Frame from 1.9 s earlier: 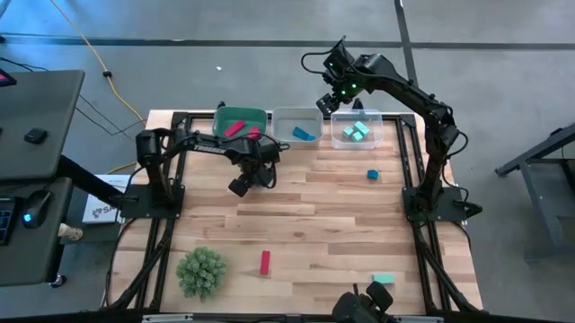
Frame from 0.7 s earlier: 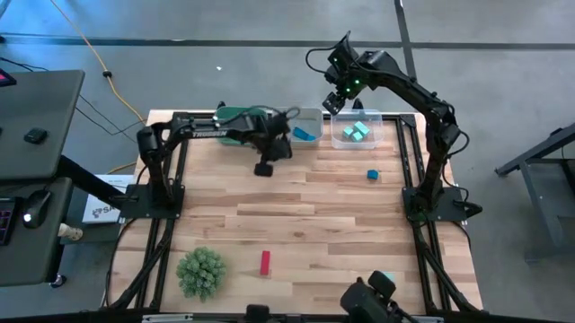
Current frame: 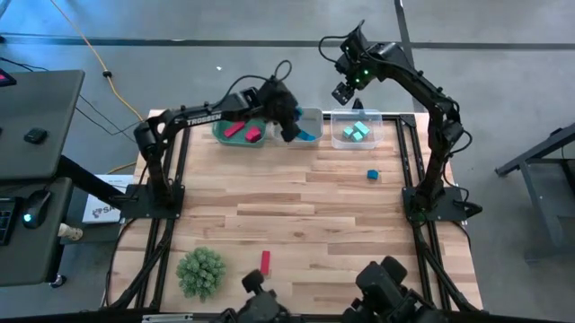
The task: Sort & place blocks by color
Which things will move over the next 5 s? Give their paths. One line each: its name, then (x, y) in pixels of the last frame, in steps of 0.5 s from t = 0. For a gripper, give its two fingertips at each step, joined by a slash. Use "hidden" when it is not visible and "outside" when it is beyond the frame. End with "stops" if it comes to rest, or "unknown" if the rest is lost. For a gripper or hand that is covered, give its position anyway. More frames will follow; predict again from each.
blue rectangular block: (297, 113) hidden hidden hidden hidden (287, 133) stops
robot's left gripper: (297, 117)/(297, 117) (288, 109)/(288, 109) (290, 123)/(290, 123) (289, 128)/(290, 128) (288, 127)/(291, 128) (289, 128)/(293, 130) (289, 117)/(293, 119) (284, 103)/(287, 106) (270, 100)/(272, 104) (258, 118)/(260, 122) (262, 125)/(263, 130)
robot's right gripper: (341, 94)/(348, 86) (337, 90)/(345, 82) (337, 89)/(345, 81) (336, 89)/(345, 81) (337, 89)/(345, 82) (339, 96)/(347, 88) (343, 101)/(352, 95) (346, 125)/(355, 118) (335, 150)/(342, 141) (332, 178)/(338, 167) (340, 206)/(345, 191)

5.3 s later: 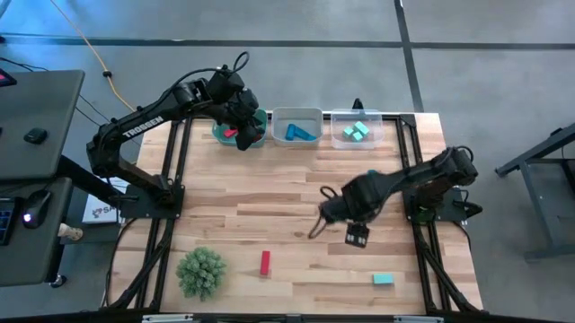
long mint block: (383, 278) (383, 278) hidden hidden hidden hidden hidden hidden (317, 188) (321, 169) (327, 139)
robot's left gripper: (263, 127)/(265, 132) (265, 133)/(267, 138) (268, 145)/(270, 150) (270, 151)/(271, 156) (269, 151)/(271, 156) (269, 151)/(271, 156) (270, 151)/(271, 156) (270, 147)/(271, 153) (269, 142)/(270, 148) (268, 138)/(269, 144) (267, 138)/(269, 143)
robot's right gripper: (358, 229)/(362, 213) (372, 257)/(372, 240) (384, 279)/(382, 261) (389, 289)/(386, 272) (385, 287)/(384, 271) (384, 280)/(384, 274) (368, 278)/(369, 272) (343, 247)/(344, 241) (321, 208)/(323, 203) (317, 176)/(319, 171) (329, 146)/(331, 142)

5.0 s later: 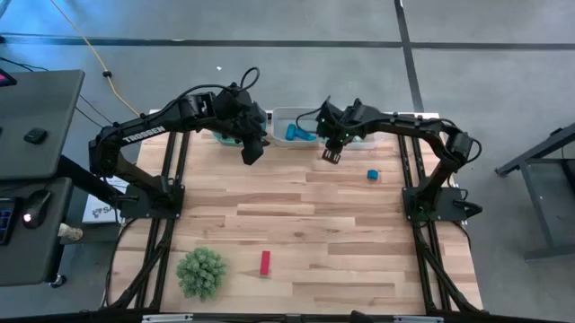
long mint block: (327, 139) (361, 129) (359, 131) (359, 131) hidden hidden hidden hidden hidden hidden (361, 130)
robot's left gripper: (267, 138)/(269, 143) (266, 134)/(268, 139) (266, 133)/(268, 138) (265, 130)/(269, 134) (261, 146)/(267, 150) (261, 170)/(269, 172) (261, 196)/(269, 198) (254, 222)/(263, 223) (265, 244)/(273, 245) (264, 257)/(272, 258) (267, 266)/(275, 266)
robot's right gripper: (329, 146)/(331, 142) (350, 129)/(353, 125) (359, 131)/(363, 127) (360, 135)/(363, 131) (359, 133)/(364, 127) (358, 132)/(364, 125) (360, 134)/(367, 127) (362, 136)/(369, 129) (362, 136)/(369, 129) (362, 135)/(368, 128) (354, 134)/(360, 127)

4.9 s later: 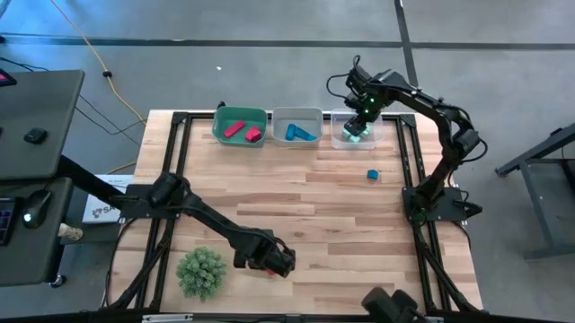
long red block: (268, 264) (266, 263) (266, 263) (268, 259) hidden hidden hidden (251, 130) (245, 123) (245, 127) (246, 131)
robot's left gripper: (266, 265)/(275, 265) (266, 267)/(274, 268) (268, 267)/(268, 267) (272, 265)/(272, 265) (279, 249)/(279, 249) (282, 208)/(282, 208) (277, 159)/(277, 159) (263, 130)/(263, 130) (247, 119)/(247, 119) (249, 127)/(249, 127) (250, 131)/(250, 131)
robot's right gripper: (356, 130)/(363, 124) (354, 145)/(360, 137) (362, 153)/(367, 144) (370, 156)/(375, 146) (371, 156)/(376, 146) (367, 153)/(372, 143) (367, 145)/(372, 135) (369, 140)/(374, 131) (370, 141)/(376, 132) (371, 136)/(379, 129) (377, 152)/(387, 147)

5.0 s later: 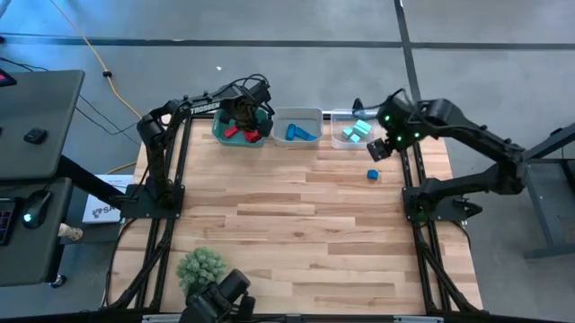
robot's left gripper: (250, 131)/(250, 131) (249, 130)/(250, 130) (248, 130)/(251, 131) (252, 131)/(256, 132) (256, 119)/(259, 120) (257, 115)/(260, 117) (258, 115)/(261, 117) (257, 115)/(261, 117) (257, 115)/(261, 117) (259, 115)/(262, 117) (254, 106)/(257, 108)
robot's right gripper: (377, 152)/(387, 147) (373, 172)/(383, 168) (371, 181)/(379, 175) (368, 179)/(375, 170) (371, 178)/(377, 168) (373, 181)/(379, 171) (366, 175)/(370, 165) (372, 180)/(375, 170) (372, 181)/(375, 172) (373, 183)/(376, 178) (334, 172)/(337, 167)

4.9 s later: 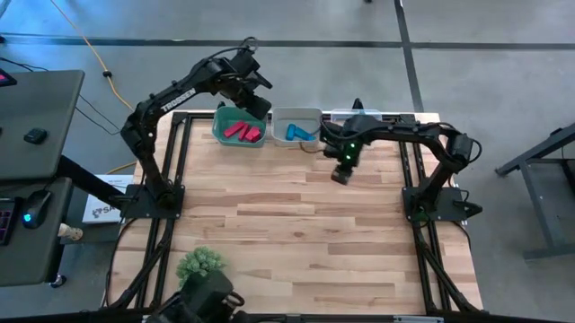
small blue cube: hidden (292, 109) (290, 105) (288, 107) (294, 129) stops
robot's left gripper: (256, 108)/(259, 110) (248, 100)/(251, 103) (246, 104)/(249, 107) (247, 105)/(250, 108) (249, 108)/(251, 111) (250, 114)/(253, 117) (240, 126)/(242, 130) (230, 154)/(231, 158) (223, 170)/(223, 174) (226, 176)/(226, 180) (226, 177)/(226, 181)
robot's right gripper: (345, 178)/(347, 174) (302, 137)/(305, 132) (281, 92)/(285, 88) (285, 109)/(289, 105) (297, 130)/(301, 127) (299, 135)/(305, 130) (293, 136)/(302, 131) (276, 117)/(285, 109) (271, 103)/(280, 95) (268, 111)/(277, 102) (270, 114)/(278, 103)

